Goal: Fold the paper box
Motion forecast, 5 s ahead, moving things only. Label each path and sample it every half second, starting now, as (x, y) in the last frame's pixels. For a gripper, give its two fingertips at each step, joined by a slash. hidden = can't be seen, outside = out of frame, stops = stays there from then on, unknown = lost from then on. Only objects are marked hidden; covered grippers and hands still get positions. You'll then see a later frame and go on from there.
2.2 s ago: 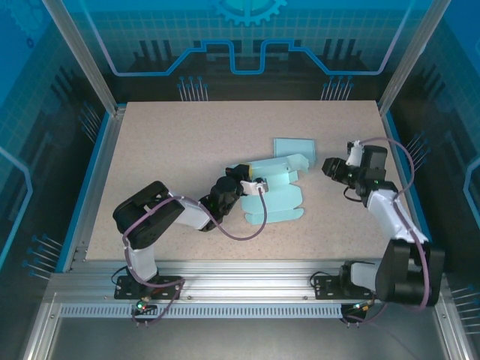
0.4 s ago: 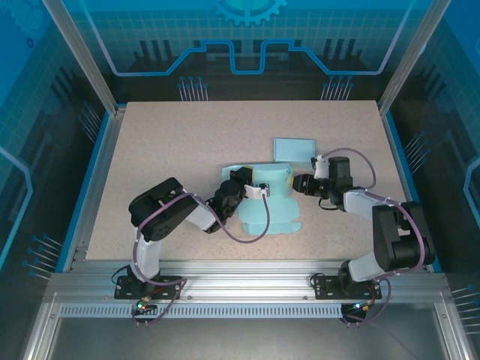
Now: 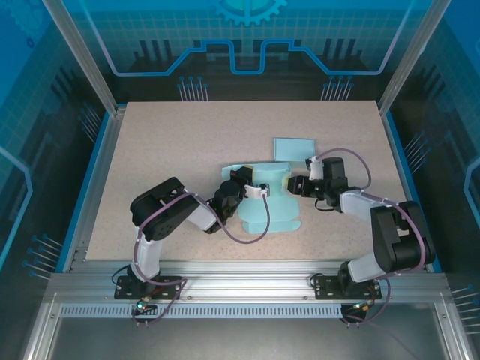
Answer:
light blue foldable paper box: (265, 196) (267, 193) (269, 190) (274, 190) (280, 187) (293, 189) stops
robot's left gripper: (251, 168)/(251, 168) (252, 167)/(252, 168) (252, 160)/(254, 173) (225, 142)/(251, 156) (198, 155)/(228, 160) (206, 164)/(233, 166) (224, 161)/(250, 165) (247, 157)/(270, 162) (256, 159)/(279, 164) (258, 165)/(278, 170) (246, 182)/(266, 185)
robot's right gripper: (288, 183)/(296, 184) (282, 179)/(290, 179) (287, 175)/(288, 175) (292, 174)/(293, 173) (305, 167)/(307, 166) (319, 176)/(321, 176) stops

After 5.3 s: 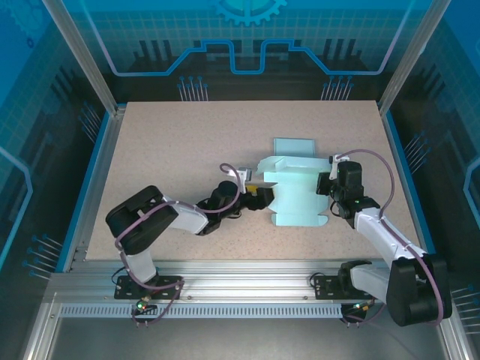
robot's left gripper: (257, 188)/(273, 190) (271, 180)/(281, 182) (277, 176)/(286, 179) (273, 179)/(283, 183) (249, 175)/(264, 185) (216, 153)/(241, 159) (231, 152)/(255, 162) (250, 162)/(271, 177) (258, 165)/(274, 180) (271, 162)/(283, 174) (275, 158)/(282, 163)

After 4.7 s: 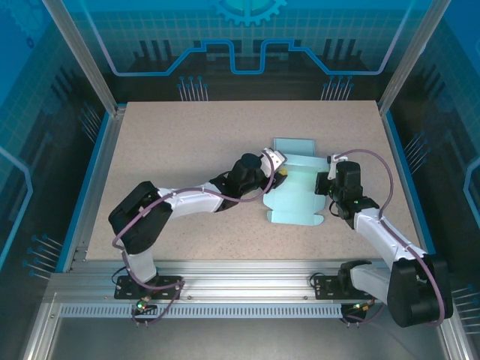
light blue foldable paper box: (298, 189) (295, 185) (291, 180) (289, 178) (287, 178) (290, 183) (293, 187) (293, 188) (279, 189) (261, 198) (259, 199)
robot's left gripper: (274, 161)/(283, 171) (277, 154)/(283, 158) (275, 146)/(280, 147) (269, 145)/(273, 146) (261, 146)/(271, 146) (255, 155)/(275, 160) (251, 167)/(275, 176) (242, 158)/(270, 167) (197, 152)/(223, 149) (179, 160)/(203, 153) (179, 164)/(202, 156)
robot's right gripper: (321, 175)/(322, 175) (321, 174)/(322, 174) (318, 171)/(320, 171) (315, 169)/(316, 169) (312, 170)/(314, 170) (317, 173)/(318, 173) (317, 173)/(318, 173) (317, 176)/(318, 176) (297, 159)/(298, 159) (270, 179)/(271, 178) (266, 183)/(267, 182)

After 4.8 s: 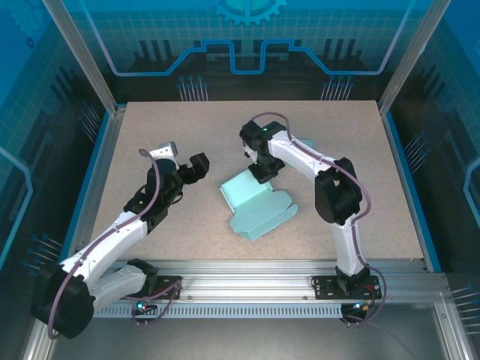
light blue foldable paper box: (258, 202) (259, 195) (259, 189) (255, 186) (251, 182) (247, 179) (244, 182) (241, 185) stops
robot's left gripper: (179, 164)/(202, 156) (180, 165)/(202, 157) (182, 165)/(204, 157) (183, 166)/(205, 158) (184, 166)/(205, 158) (184, 166)/(205, 158) (183, 166)/(205, 158) (187, 172)/(208, 165) (195, 177)/(216, 172) stops
robot's right gripper: (266, 181)/(267, 180) (263, 178)/(264, 177) (265, 174)/(266, 174) (264, 172)/(265, 171) (259, 171)/(260, 170) (258, 169)/(258, 168) (249, 176)/(256, 167) (242, 168)/(253, 156) (249, 147)/(278, 137) (249, 172)/(277, 171) (249, 173)/(263, 171)

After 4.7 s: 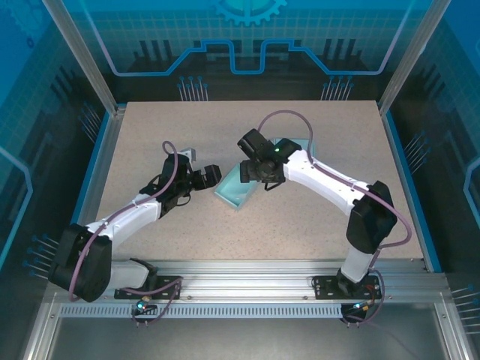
light blue foldable paper box: (240, 186) (242, 184) (244, 182) (246, 180) (246, 180) (247, 181) (250, 185) (254, 193) (254, 198) stops
robot's left gripper: (195, 177)/(217, 171) (195, 177)/(217, 171) (190, 166)/(212, 162) (197, 160)/(214, 161) (213, 145)/(224, 159) (229, 147)/(235, 162) (239, 155)/(242, 165) (236, 168)/(239, 175) (229, 171)/(234, 181) (233, 169)/(239, 181) (236, 177)/(240, 183)
robot's right gripper: (248, 176)/(272, 175) (250, 172)/(260, 170) (248, 168)/(250, 166) (241, 164)/(249, 153) (258, 159)/(280, 144) (279, 181)/(306, 175) (285, 180)/(313, 177) (290, 189)/(318, 188) (304, 192)/(330, 197) (306, 190)/(330, 196) (302, 194)/(325, 199)

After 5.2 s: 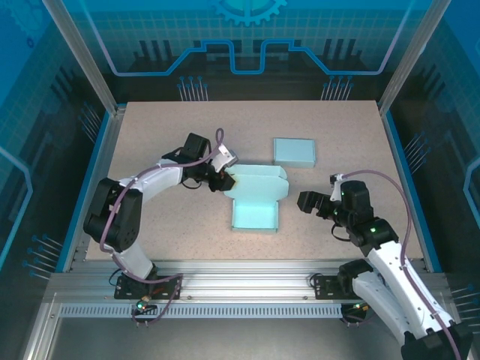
light blue foldable paper box: (256, 197) (257, 192) (258, 188) (258, 187) (258, 187) (259, 188) (259, 187) (263, 190) (268, 193) stops
robot's left gripper: (234, 181)/(236, 184) (236, 174)/(238, 176) (238, 169)/(240, 174) (228, 177)/(235, 187) (224, 177)/(232, 184) (232, 176)/(237, 181) (237, 177)/(237, 178) (241, 176)/(241, 176) (247, 179)/(247, 180) (249, 178)/(251, 179) (247, 176)/(251, 177)
robot's right gripper: (301, 196)/(324, 201) (307, 192)/(328, 200) (307, 189)/(329, 193) (290, 182)/(309, 176) (283, 172)/(298, 166) (282, 170)/(294, 164) (279, 170)/(290, 166) (287, 180)/(294, 177) (289, 185)/(294, 184) (292, 184)/(293, 184) (291, 181)/(291, 181)

